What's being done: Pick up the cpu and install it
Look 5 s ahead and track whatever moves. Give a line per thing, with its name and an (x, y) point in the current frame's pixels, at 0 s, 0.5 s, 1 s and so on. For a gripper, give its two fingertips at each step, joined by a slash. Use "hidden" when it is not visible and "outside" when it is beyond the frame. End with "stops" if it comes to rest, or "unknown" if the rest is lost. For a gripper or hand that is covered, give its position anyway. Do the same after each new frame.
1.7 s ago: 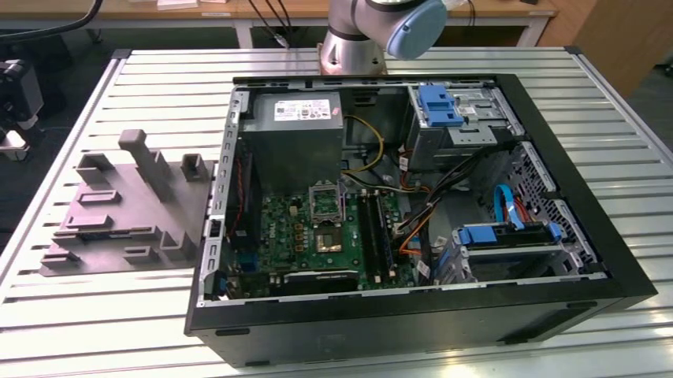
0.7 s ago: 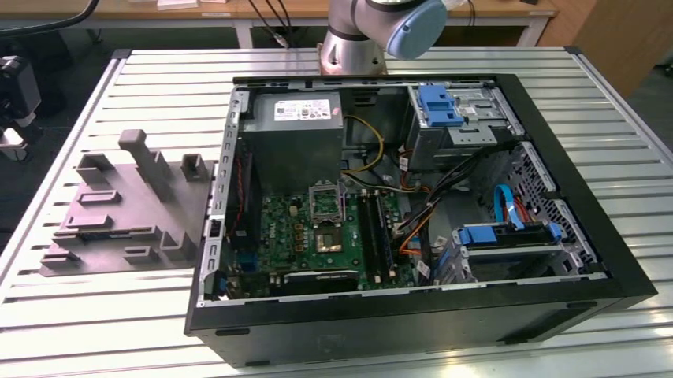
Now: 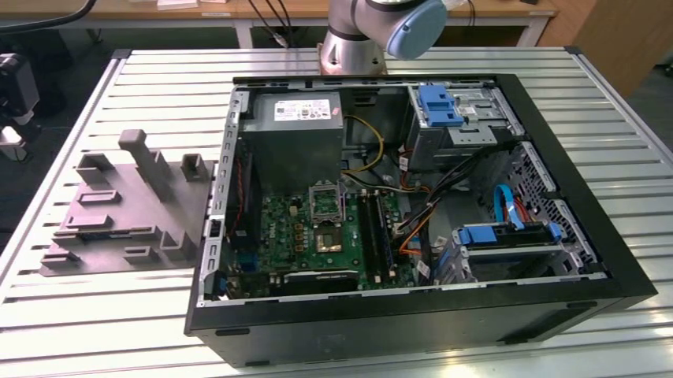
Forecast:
square CPU chip: (6, 145) (5, 144) (4, 142) (3, 141) (3, 139) (2, 138) (2, 136) (1, 134) stops
gripper: (35, 144)/(3, 146) (34, 143)/(1, 144) (33, 142)/(0, 143) (32, 141)/outside (30, 140)/outside (29, 138)/outside (28, 137)/outside (27, 136)/outside (26, 134)/outside stops

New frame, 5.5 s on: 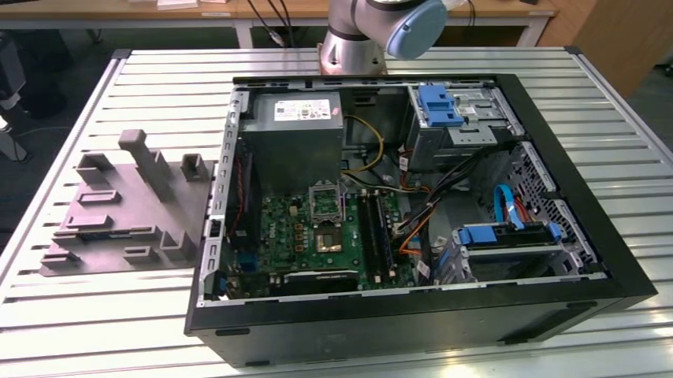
gripper: (22, 130)/outside (21, 129)/outside (20, 128)/outside (18, 126)/outside (17, 125)/outside (16, 124)/outside (15, 122)/outside (13, 121)/outside (12, 120)/outside stops

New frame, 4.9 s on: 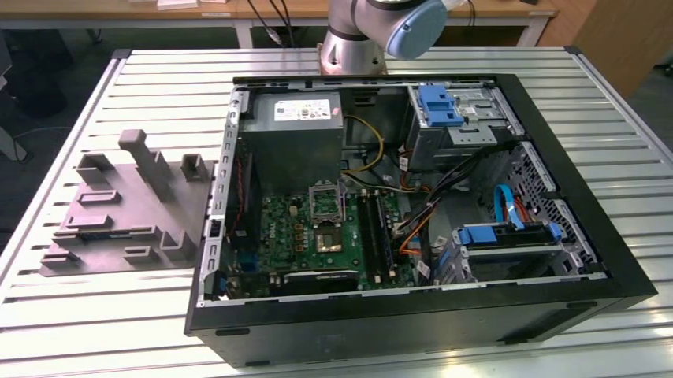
gripper: (10, 117)/outside (8, 115)/outside (7, 114)/outside (6, 113)/outside (4, 111)/outside (3, 110)/outside (1, 108)/outside (0, 107)/outside outside stops

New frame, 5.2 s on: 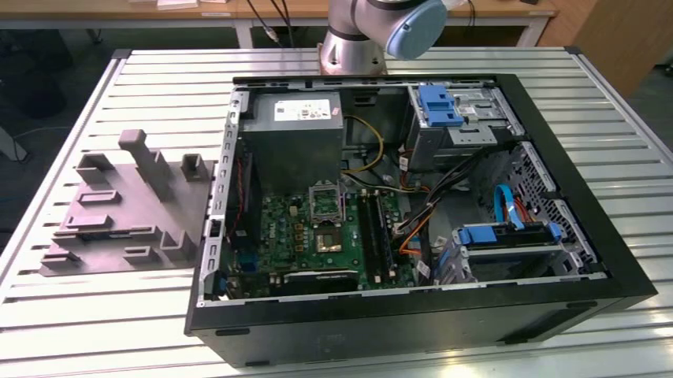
gripper: outside outside outside outside outside (2, 99)/outside (7, 99)/outside (9, 99)/outside (10, 99)/outside stops

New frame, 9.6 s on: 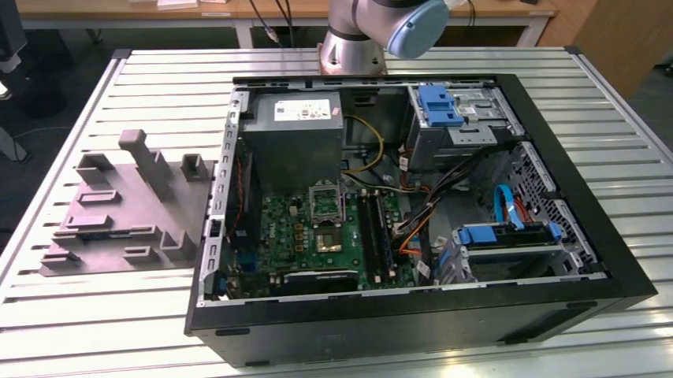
square CPU chip: (0, 97) (0, 97) (1, 97) (1, 97) (1, 97) (2, 97) (3, 97) (4, 97) (7, 97) (15, 96) (25, 96)
gripper: (22, 98)/outside (23, 98)/outside (24, 98)/outside (25, 98)/outside (25, 98)/outside (27, 98)/outside (28, 98)/outside (31, 98)/outside (36, 97)/outside (45, 97)/(9, 98) (55, 97)/(19, 98)

